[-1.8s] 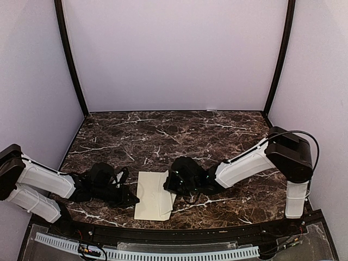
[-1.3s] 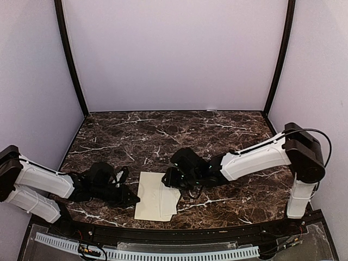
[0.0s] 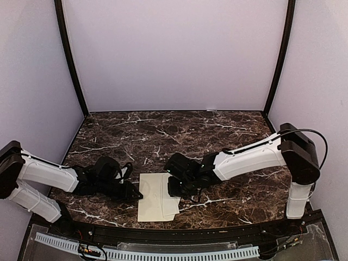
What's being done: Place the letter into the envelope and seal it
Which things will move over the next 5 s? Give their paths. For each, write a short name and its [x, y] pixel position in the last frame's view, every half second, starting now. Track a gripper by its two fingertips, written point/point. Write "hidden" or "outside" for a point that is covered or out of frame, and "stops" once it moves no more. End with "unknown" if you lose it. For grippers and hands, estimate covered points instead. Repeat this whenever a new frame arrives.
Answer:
folded letter: [164, 196] [164, 196] [159, 196] [159, 197] stops
robot's left gripper: [138, 198]/[142, 197] [139, 198]/[142, 198] [140, 199]/[142, 198] [140, 199]/[143, 198] [141, 198]/[143, 198] [140, 198]/[142, 197] [140, 199]/[142, 198] [140, 200]/[143, 199] [141, 200]/[143, 199] [139, 199]/[143, 197] [124, 172]/[136, 169]
robot's right gripper: [169, 191]/[177, 192] [169, 194]/[175, 194] [165, 194]/[170, 195] [161, 196]/[166, 196] [161, 196]/[166, 196] [163, 197]/[168, 197] [163, 199]/[168, 199] [160, 199]/[165, 200] [159, 199]/[164, 200] [160, 199]/[164, 199] [170, 174]/[183, 175]

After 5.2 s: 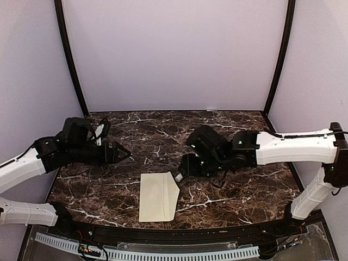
green and white glue stick: [185, 171] [185, 171] [187, 172] [189, 172] [191, 170] [178, 164] [171, 175] [171, 176] [170, 176] [167, 173] [162, 151]
clear glue stick cap: [179, 178] [179, 178] [181, 179] [186, 180] [191, 178] [184, 174] [179, 185] [179, 185] [178, 186] [176, 182] [173, 156]
robot's left gripper: [117, 157]/[130, 154] [100, 146]/[114, 144] [96, 144]/[110, 144] [96, 144]/[110, 144] [101, 148]/[112, 146] [126, 149]/[130, 144] [156, 162]/[161, 156] [162, 168]/[166, 164] [165, 169]/[169, 166] [165, 167]/[167, 164] [153, 140]/[153, 137]
robot's right gripper: [180, 168]/[195, 170] [186, 171]/[204, 171] [179, 170]/[193, 171] [185, 172]/[193, 172] [188, 170]/[192, 170] [172, 162]/[175, 162] [165, 174]/[167, 172] [164, 176]/[166, 174] [163, 177]/[165, 175] [162, 176]/[168, 171] [174, 154]/[182, 157]

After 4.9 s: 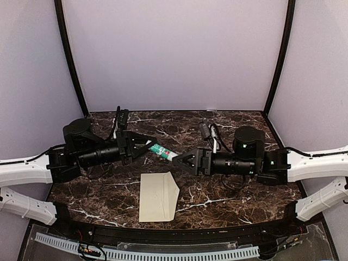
green and white glue stick: [162, 152] [161, 149] [161, 145] [160, 146] [163, 151] [166, 156] [164, 160] [162, 161] [159, 159] stops
clear glue stick cap: [173, 157] [173, 154] [173, 150] [172, 150] [176, 152] [180, 156] [177, 160] [177, 161] [174, 159] stops
robot's left gripper: [155, 144]/[156, 141] [152, 136]/[152, 133] [154, 138]/[154, 135] [156, 147]/[156, 139] [158, 156]/[159, 148] [160, 164]/[161, 157] [162, 164]/[163, 159] [163, 162]/[163, 160] [158, 159]/[158, 156] stops
robot's right gripper: [172, 161]/[182, 161] [165, 146]/[169, 150] [162, 147]/[164, 150] [161, 149]/[163, 150] [168, 151]/[169, 151] [169, 159]/[170, 159] [167, 163]/[168, 164] [166, 164]/[167, 164] [175, 156]/[177, 158] [171, 158]/[173, 161] [167, 160]/[167, 161]

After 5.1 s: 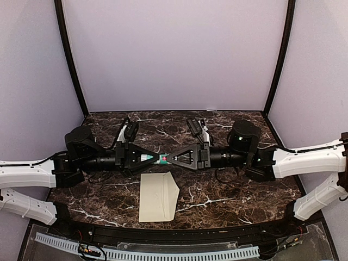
green and white glue stick: [158, 158] [154, 156] [144, 156] [134, 164] [132, 171] [131, 171] [135, 167] [143, 160] [151, 153] [154, 148] [157, 149]
clear glue stick cap: [172, 158] [182, 156] [198, 154] hidden hidden hidden hidden hidden hidden hidden hidden
robot's left gripper: [159, 160]/[159, 157] [160, 161]/[160, 158] [147, 153]/[147, 150] [134, 169]/[136, 167] [131, 172]/[134, 170] [131, 172]/[134, 170] [129, 171]/[131, 169] [132, 164]/[134, 162] [152, 154]/[152, 153] [156, 147]/[156, 145] [160, 149]/[159, 148]
robot's right gripper: [167, 159]/[167, 160] [171, 161]/[172, 162] [191, 153]/[192, 154] [213, 165]/[217, 165] [233, 170]/[237, 171] [229, 170]/[237, 171] [224, 166]/[243, 168] [226, 144]/[244, 148] [205, 146]/[210, 149] [178, 154]/[180, 153] [165, 149]/[166, 149]

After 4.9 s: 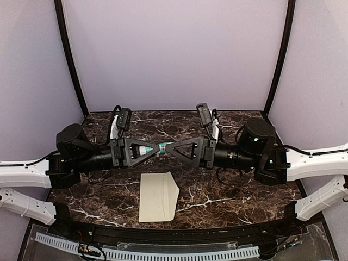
green and white glue stick: [157, 149] [157, 150] [168, 147] [172, 159] [171, 167] [170, 162] [168, 146] [168, 142] [167, 145] [164, 150] [162, 154]
robot's left gripper: [159, 148]/[158, 147] [160, 149]/[159, 148] [153, 156]/[152, 151] [156, 171]/[159, 170] [163, 180]/[165, 180] [166, 181]/[166, 181] [166, 157]/[165, 157] [167, 155]/[166, 155] [168, 158]/[167, 157] [161, 155]/[163, 156] [162, 166]/[166, 167]
robot's right gripper: [166, 148]/[168, 148] [164, 149]/[164, 149] [172, 146]/[173, 146] [178, 159]/[178, 158] [177, 166]/[177, 166] [174, 164]/[175, 164] [178, 145]/[175, 147] [171, 137]/[168, 138] [164, 136]/[163, 136] [153, 135]/[156, 135] [155, 148]/[161, 148]

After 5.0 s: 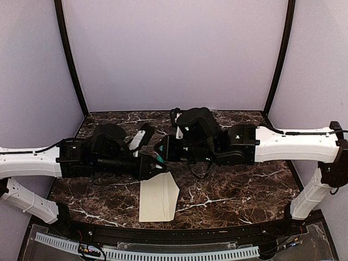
green and white glue stick: [162, 154] [162, 152] [163, 149] [162, 147] [158, 146] [155, 145] [155, 145] [158, 146] [160, 149] [160, 150] [154, 147]
robot's left gripper: [162, 166]/[166, 167] [165, 160]/[167, 160] [166, 166]/[163, 168] [167, 169]/[164, 170] [159, 156]/[161, 157] [156, 167]/[160, 168] [157, 159]/[161, 159] [163, 164]/[163, 164] [164, 167]/[162, 169] [165, 169]/[161, 171] [158, 161]/[159, 163]
robot's right gripper: [155, 148]/[161, 148] [165, 134]/[177, 136] [167, 142]/[163, 138] [159, 144]/[158, 143] [148, 134]/[152, 134] [150, 150]/[155, 150] [154, 137]/[173, 139] [179, 141]/[182, 139] [160, 152]/[155, 146] [151, 150]/[149, 148] [144, 145]/[146, 145]

